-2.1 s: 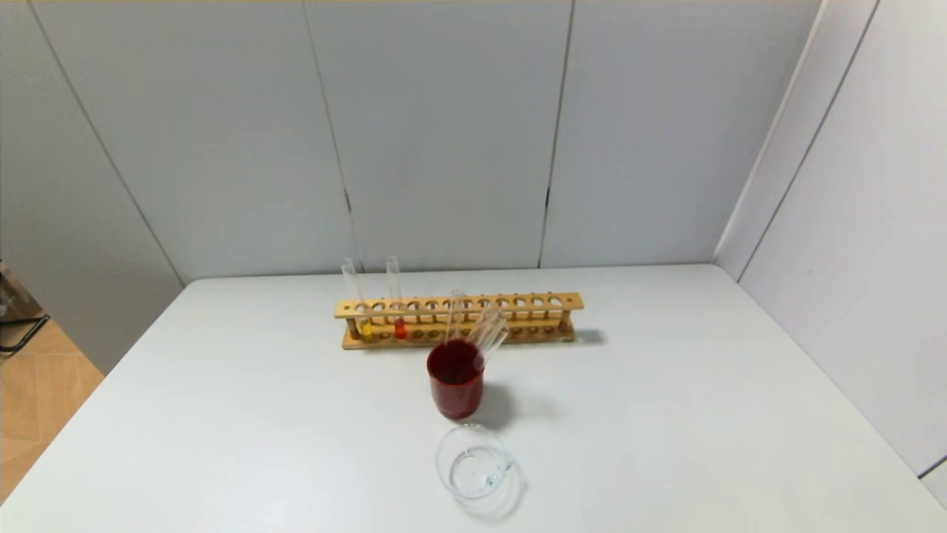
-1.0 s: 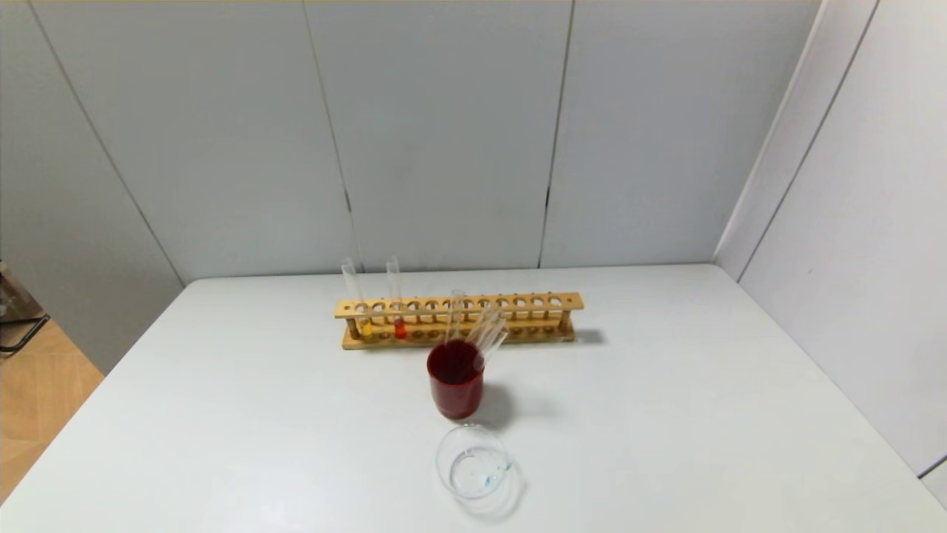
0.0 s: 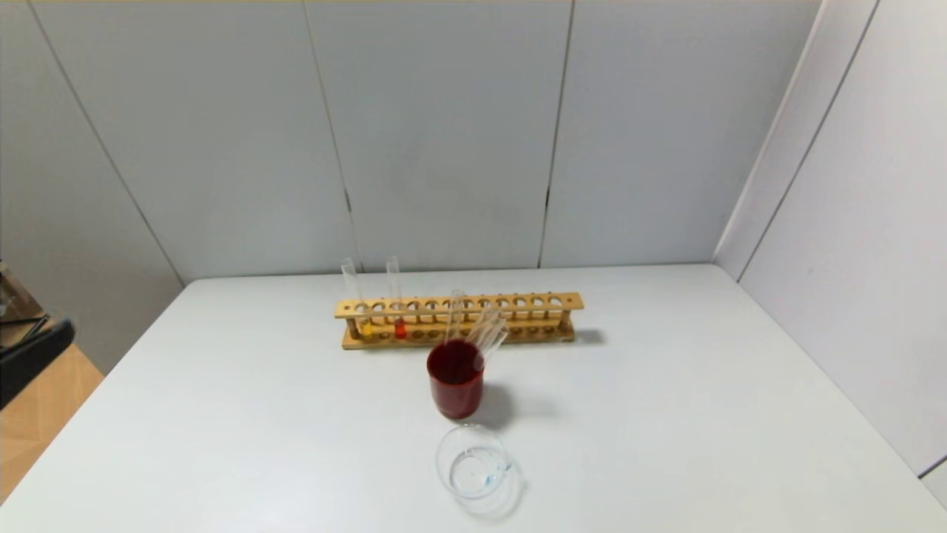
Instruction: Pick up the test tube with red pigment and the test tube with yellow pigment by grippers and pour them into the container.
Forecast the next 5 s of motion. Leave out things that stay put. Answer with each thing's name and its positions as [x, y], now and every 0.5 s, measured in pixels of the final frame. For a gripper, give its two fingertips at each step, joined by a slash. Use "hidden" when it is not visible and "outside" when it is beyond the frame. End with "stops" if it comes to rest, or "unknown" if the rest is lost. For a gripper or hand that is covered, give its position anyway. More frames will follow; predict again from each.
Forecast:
test tube with yellow pigment: [358, 299] [358, 299] [358, 299] [358, 299] [358, 299] [358, 299] [357, 299] [356, 295] [351, 269] [310, 221] [239, 210]
robot's left gripper: outside/[85, 314] [157, 239]/[235, 247] [245, 269]/[309, 278] [286, 290]/[343, 299] [309, 293]/[362, 302] [323, 286]/[374, 292] [338, 283]/[376, 289] [358, 288]/[366, 289] [352, 262]/[360, 263] [320, 180]/[330, 180] [240, 191]/[253, 193]

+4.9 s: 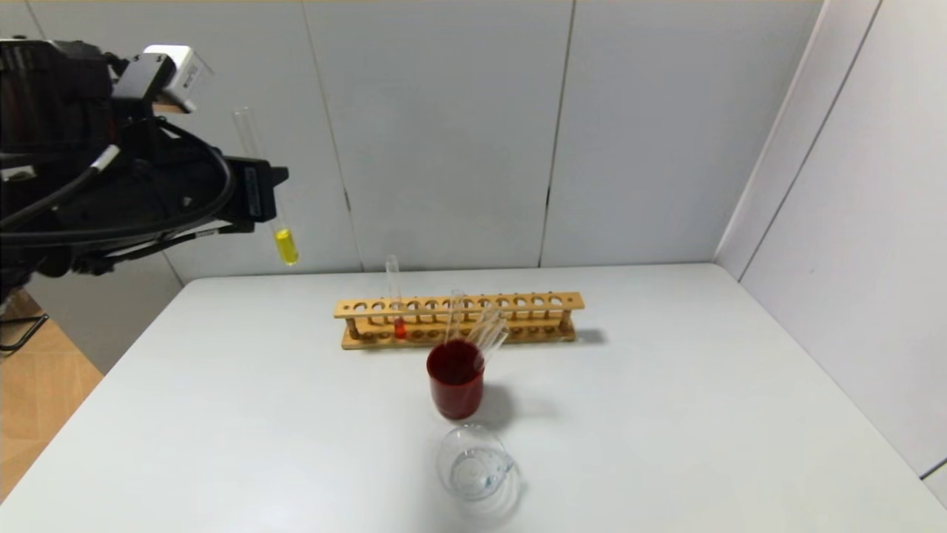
test tube with yellow pigment: [266, 187] [171, 277] [184, 383] hidden hidden hidden [382, 412] [384, 407] [381, 393] [382, 383] [389, 389]
robot's left gripper: [266, 175]/[278, 176] [179, 267]/[194, 270] [206, 363]/[218, 374] [278, 386]/[288, 399] [350, 391]/[357, 404] [387, 417]/[391, 431] [400, 408]/[401, 421] [405, 397]/[405, 410] [404, 387]/[404, 400] [401, 373]/[400, 386] [410, 381]/[407, 393]

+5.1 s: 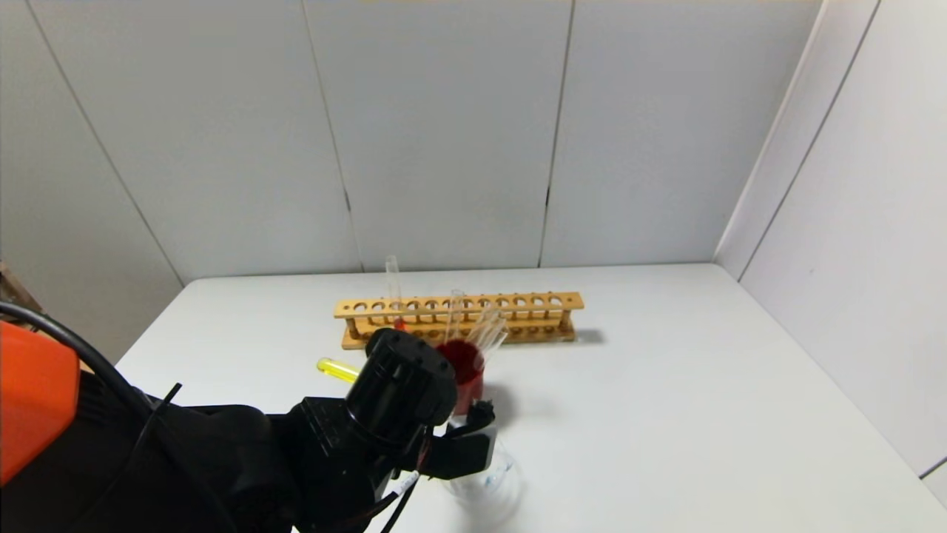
test tube with yellow pigment: [389, 392] [393, 403] [405, 401] [404, 398] [402, 396] [402, 394] [405, 394] [408, 394] [411, 394] [410, 377] [408, 352]
robot's left gripper: [408, 385]/[406, 397] [405, 398]/[401, 410] [422, 394]/[419, 406] [422, 398]/[419, 409] [413, 387]/[410, 398] [416, 388]/[413, 399] [419, 389]/[414, 399] [423, 390]/[418, 400] [425, 392]/[420, 402] [427, 375]/[424, 386] [425, 331]/[427, 342]

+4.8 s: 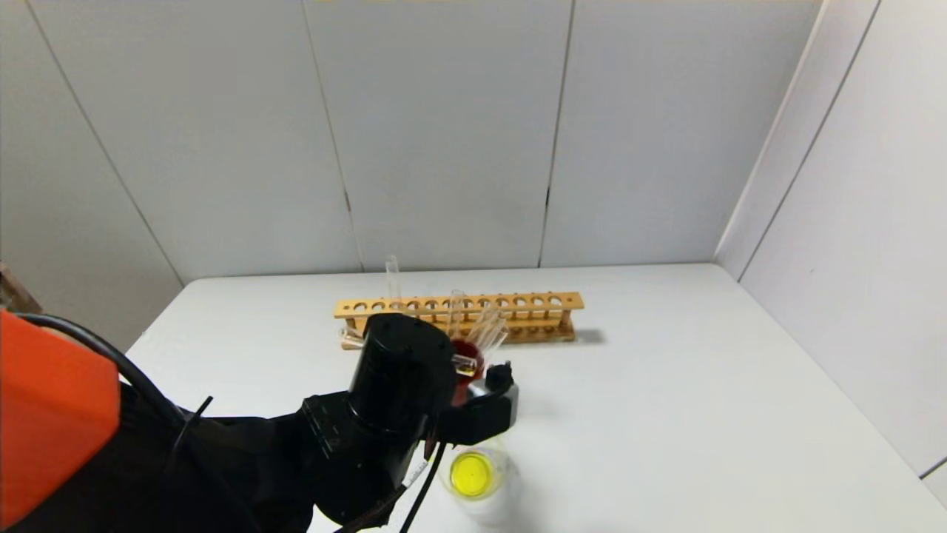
test tube with yellow pigment: [408, 352] hidden hidden hidden hidden hidden hidden hidden [457, 346] stops
robot's left gripper: [429, 346]/[429, 357] [418, 295]/[426, 305] [420, 272]/[432, 277] [452, 268]/[463, 271] [460, 289]/[471, 292] [464, 301]/[475, 304] [458, 318]/[469, 321] [443, 316]/[485, 327] [403, 274]/[476, 293] [336, 289]/[413, 298] [334, 298]/[407, 298]

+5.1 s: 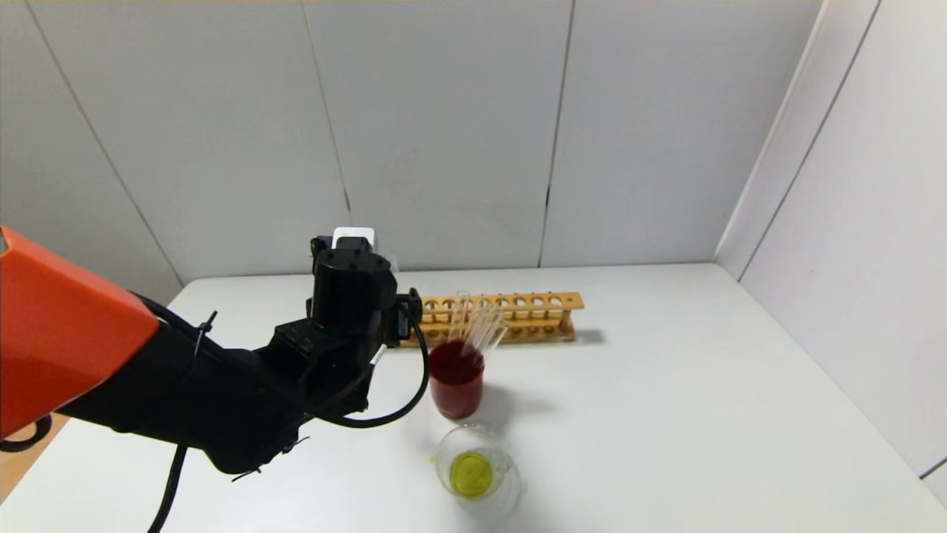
test tube with red pigment: [397, 298] hidden hidden hidden hidden hidden hidden [361, 194] [318, 281] [297, 395] [331, 431]
robot's left gripper: [341, 293]/[412, 293] [358, 290]/[421, 290] [364, 292]/[424, 293] [375, 292]/[424, 292] [396, 293]/[405, 293] [396, 282]/[405, 282] [388, 220]/[398, 220] [364, 189]/[375, 191] [318, 271]/[331, 277] [303, 379]/[315, 389] [344, 420]/[354, 432]

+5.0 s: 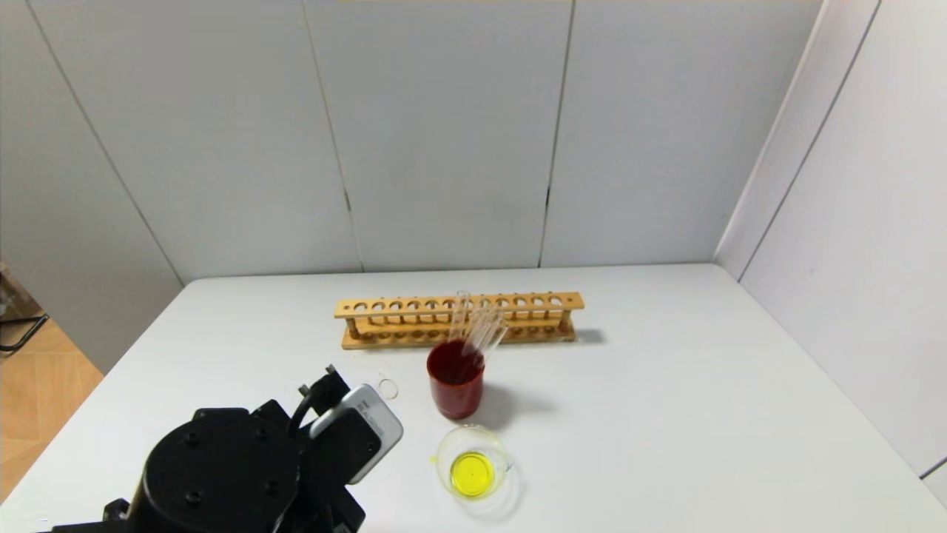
test tube with red pigment: [331, 431] [363, 433] [376, 417] [380, 415] [385, 411] [391, 400] [394, 391] [393, 392] [399, 397] [404, 399] [407, 401]
robot's left gripper: [344, 420]/[354, 432] [384, 427]/[390, 440] [391, 414]/[393, 427] [397, 407]/[398, 419] [393, 405]/[394, 416] [402, 397]/[401, 408] [407, 391]/[406, 402] [404, 389]/[402, 400] [407, 393]/[404, 405] stops

